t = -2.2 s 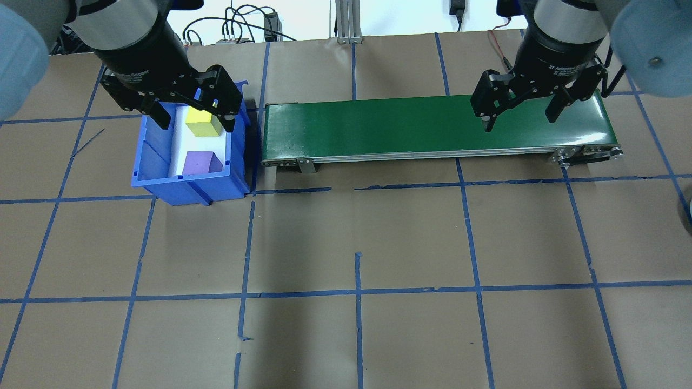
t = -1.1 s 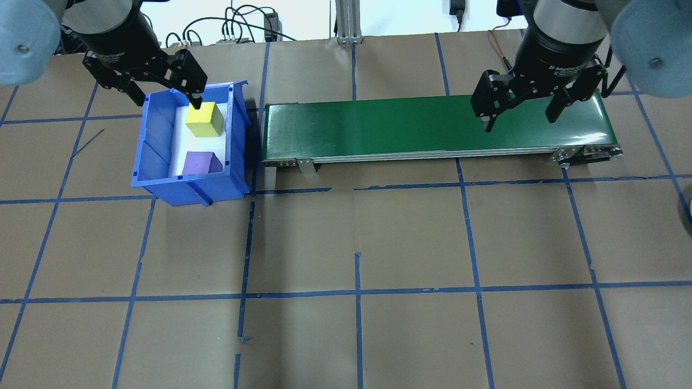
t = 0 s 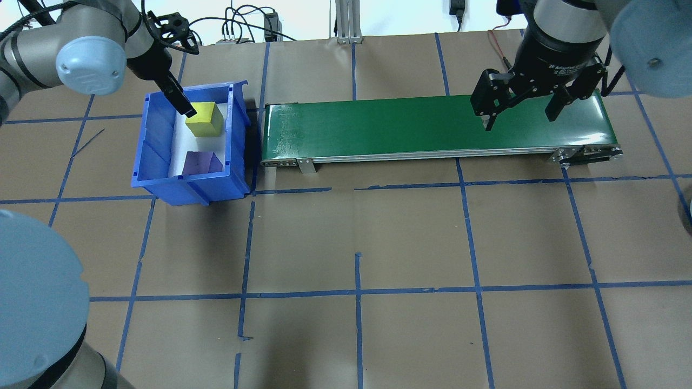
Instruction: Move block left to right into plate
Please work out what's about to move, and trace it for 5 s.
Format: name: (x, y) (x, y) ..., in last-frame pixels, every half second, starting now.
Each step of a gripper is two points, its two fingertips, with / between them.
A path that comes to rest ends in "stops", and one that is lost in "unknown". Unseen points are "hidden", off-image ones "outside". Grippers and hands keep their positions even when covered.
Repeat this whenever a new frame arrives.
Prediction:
yellow block: (204, 120) (204, 120) (205, 120) (207, 112) (214, 90) (262, 106) (284, 118) (292, 120) (306, 124) (320, 123) (334, 122)
robot's left gripper: (175, 86)/(191, 114) (192, 93)/(197, 123) (204, 114)/(204, 132) (205, 112)/(204, 124) (209, 86)/(209, 100) (266, 109)/(265, 120) (285, 108)/(283, 131) (286, 101)/(283, 132) (266, 87)/(266, 118) (192, 84)/(205, 116) (175, 108)/(204, 125)

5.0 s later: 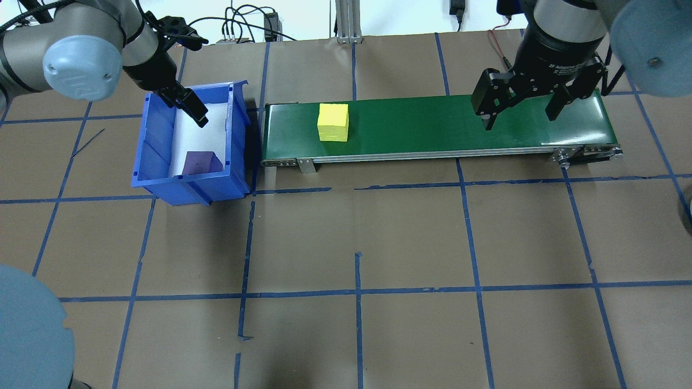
yellow block: (333, 122) (349, 122) (362, 121) (377, 120) (392, 119) (407, 119) (422, 118) (436, 118) (451, 117) (466, 116) (480, 115)
purple block: (201, 166) (201, 166) (201, 166) (201, 166) (202, 166) (188, 144) (201, 115) (250, 107) (275, 115) (292, 122) (307, 122)
robot's left gripper: (175, 106)/(203, 124) (185, 141)/(216, 152) (188, 150)/(218, 160) (187, 154)/(216, 163) (198, 163)/(212, 167) (184, 141)/(199, 145) (184, 103)/(200, 107) (244, 95)/(260, 100) (270, 108)/(298, 116) (270, 109)/(307, 116) (251, 100)/(294, 108)
robot's right gripper: (488, 125)/(547, 116) (488, 125)/(547, 116) (487, 125)/(546, 117) (488, 125)/(547, 116) (488, 125)/(547, 116) (488, 125)/(547, 116) (488, 125)/(547, 116) (488, 125)/(547, 116) (488, 124)/(547, 116) (498, 117)/(557, 109) (591, 91)/(646, 85)

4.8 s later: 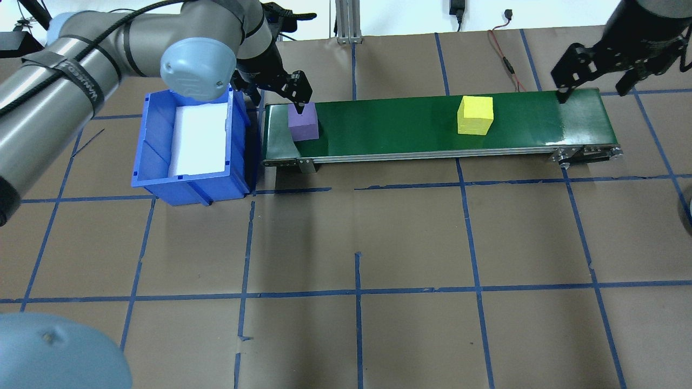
yellow block: (476, 116) (488, 115) (505, 114) (520, 113) (533, 112) (551, 114) (577, 118) hidden hidden hidden hidden
purple block: (303, 122) (315, 121) (332, 120) (347, 120) (359, 119) (373, 119) (391, 118) (405, 117) (419, 116) (434, 116) (448, 115)
robot's left gripper: (261, 103)/(301, 110) (225, 109)/(275, 118) (186, 131)/(244, 138) (163, 121)/(222, 124) stops
robot's right gripper: (557, 99)/(614, 92) (605, 84)/(654, 78) (573, 76)/(614, 76) (539, 79)/(577, 88) (524, 95)/(560, 104) (534, 110)/(550, 112) (580, 119)/(593, 117) outside outside outside outside

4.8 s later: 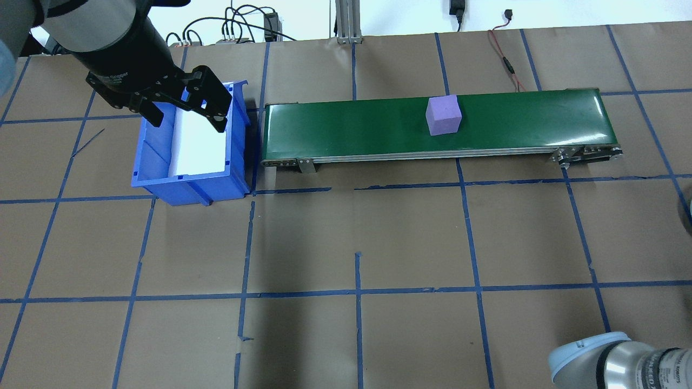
purple block: (443, 115) (458, 115) (473, 113) (486, 113) (501, 112) (514, 112) (526, 111) (546, 111) (574, 105) (669, 123) hidden
robot's right gripper: outside outside outside (638, 123)/(682, 122) (564, 96)/(604, 100) (532, 89)/(570, 94) (522, 96)/(557, 97) (541, 119)/(547, 119) (569, 113)/(573, 113) (684, 141)/(691, 141) outside

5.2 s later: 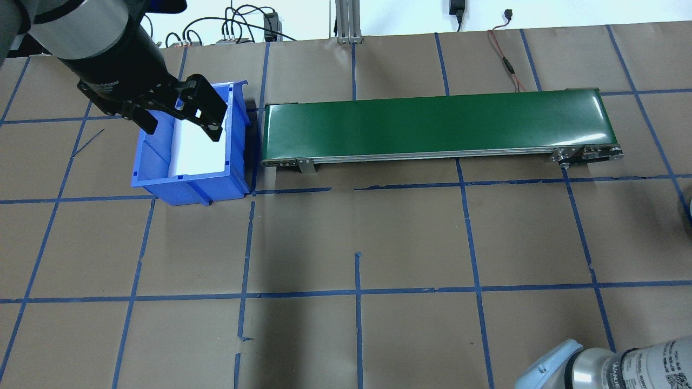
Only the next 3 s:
robot's right gripper: outside outside outside outside (590, 130)/(650, 126) (487, 130)/(547, 126) (474, 127)/(533, 125)

